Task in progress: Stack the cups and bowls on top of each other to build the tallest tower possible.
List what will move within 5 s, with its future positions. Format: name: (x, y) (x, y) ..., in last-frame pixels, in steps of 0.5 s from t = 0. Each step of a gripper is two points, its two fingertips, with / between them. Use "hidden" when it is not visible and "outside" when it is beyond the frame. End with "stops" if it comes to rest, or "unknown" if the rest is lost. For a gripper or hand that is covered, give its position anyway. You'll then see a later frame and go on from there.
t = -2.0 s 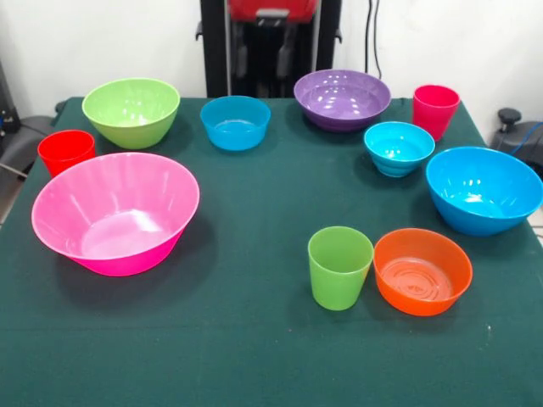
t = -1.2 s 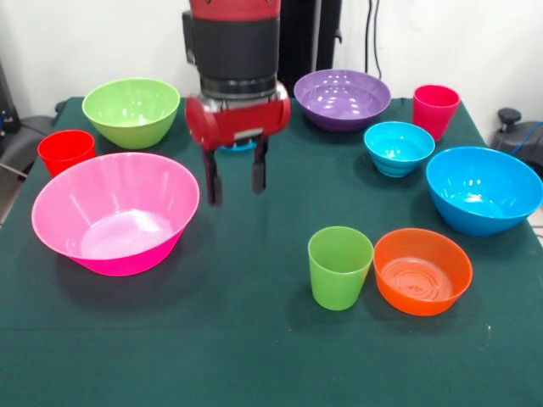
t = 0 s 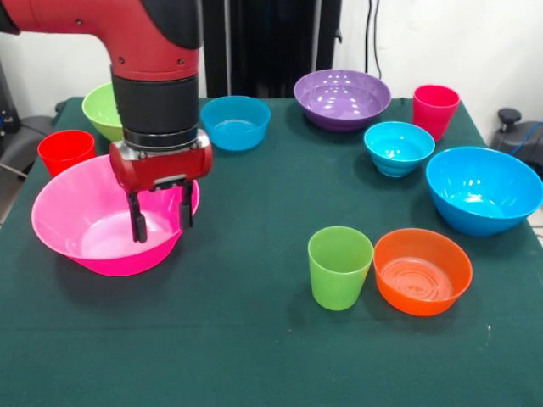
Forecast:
large pink bowl: (116, 214) (116, 214) (116, 214) (116, 214) (116, 214) (116, 214) (106, 206) (130, 188) (93, 209) (88, 212) (88, 212)
red cup: (69, 160) (69, 160) (69, 160) (69, 160) (69, 160) (69, 160) (69, 160) (69, 160) (63, 154) (50, 146) (55, 143)
gripper: (186, 229)/(154, 237) (189, 205)/(159, 213) (207, 173)/(177, 181) (231, 182)/(202, 192) (238, 187)/(210, 195) (215, 183)/(187, 190) (195, 199)/(166, 205) (207, 225)/(179, 232) (196, 211)/(168, 217) (166, 189)/(135, 192) (163, 188)/(131, 191)

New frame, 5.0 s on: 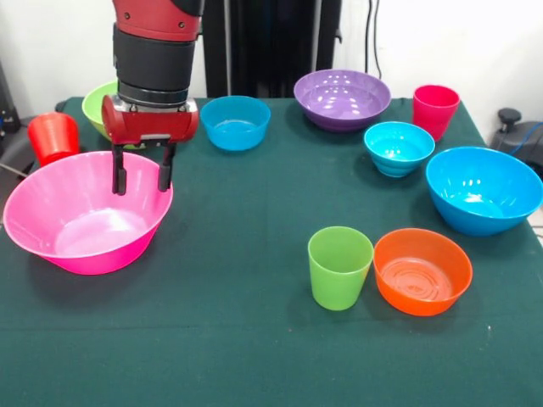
large pink bowl: (88, 212) (94, 210) (100, 209) (98, 210) (98, 210) (98, 210) (98, 210) (124, 193) (145, 186) (123, 187) (111, 187)
gripper: (163, 188)/(131, 191) (168, 195)/(139, 199) (175, 199)/(146, 203) (163, 187)/(132, 190) (169, 180)/(139, 184) (194, 177)/(165, 182) (204, 177)/(176, 183) (231, 207)/(204, 214) (235, 221)/(210, 228) (214, 214)/(187, 220) (188, 205)/(159, 210)

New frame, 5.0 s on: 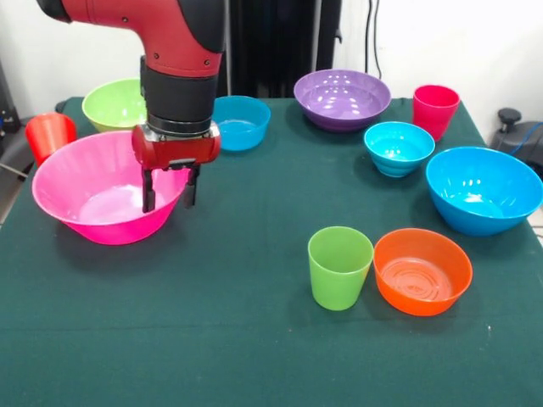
large pink bowl: (111, 187) (82, 193) (109, 189) (234, 172) (268, 176) (269, 180) stops
gripper: (187, 205)/(159, 210) (165, 205)/(161, 206) (195, 180)/(195, 180) (312, 170)/(312, 170) (337, 176)/(337, 176) (348, 176)/(323, 177) (357, 157)/(329, 157) (401, 130)/(373, 131) (460, 115)/(435, 119) (492, 91)/(470, 96) (452, 109)/(429, 114)

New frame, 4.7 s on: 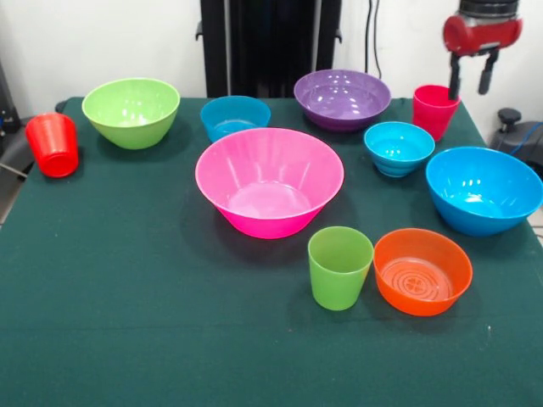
dark pink cup: (434, 113) (434, 113) (434, 113) (434, 113) (434, 113) (434, 113) (430, 108) (429, 103) (436, 106) (427, 89) (373, 67)
gripper: (484, 93)/(462, 97) (442, 112)/(419, 116) (438, 93)/(416, 97) (436, 88)/(413, 93) (435, 89)/(414, 94) (428, 91)/(408, 96) (421, 93)/(401, 97) (410, 95)/(410, 95) (418, 92)/(418, 92) (408, 72)/(408, 72) (350, 45)/(350, 45)

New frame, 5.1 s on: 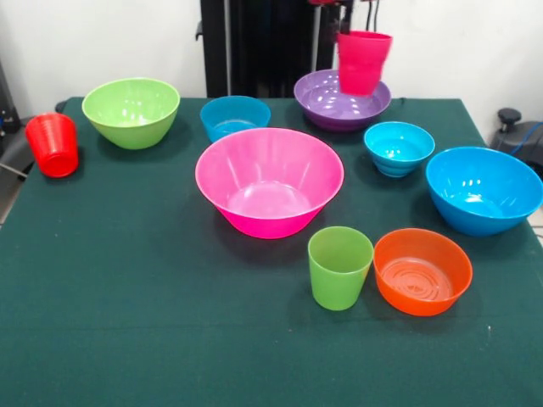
dark pink cup: (362, 63) (332, 74) (332, 109) (318, 152) (292, 159) (259, 159) (254, 172) (266, 175) (277, 187) stops
gripper: (344, 43)/(344, 43) (308, 53)/(308, 53) (305, 90)/(305, 90) (291, 143)/(291, 143) (266, 144)/(266, 144) (236, 143)/(236, 143) (231, 159)/(231, 159) (251, 158)/(250, 158) (283, 151)/(256, 160) (286, 110)/(258, 120) (308, 93)/(282, 103)

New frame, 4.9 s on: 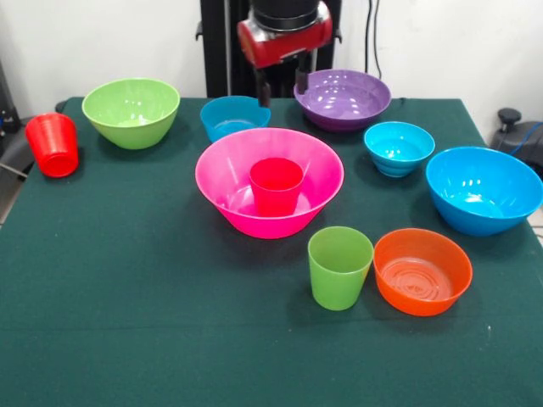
shallow purple bowl: (342, 100) (342, 100) (342, 100) (342, 100) (342, 100) (343, 99) (345, 101) (346, 101) (346, 101) (348, 100) (353, 98)
gripper: (298, 92)/(271, 102) (358, 92)/(335, 104) (382, 91)/(364, 103) (362, 101)/(344, 113) (341, 94)/(322, 105) (329, 92)/(312, 103) (325, 91)/(308, 102) (323, 92)/(305, 103) (323, 92)/(305, 103) (327, 98)/(310, 110) (322, 109)/(322, 109)

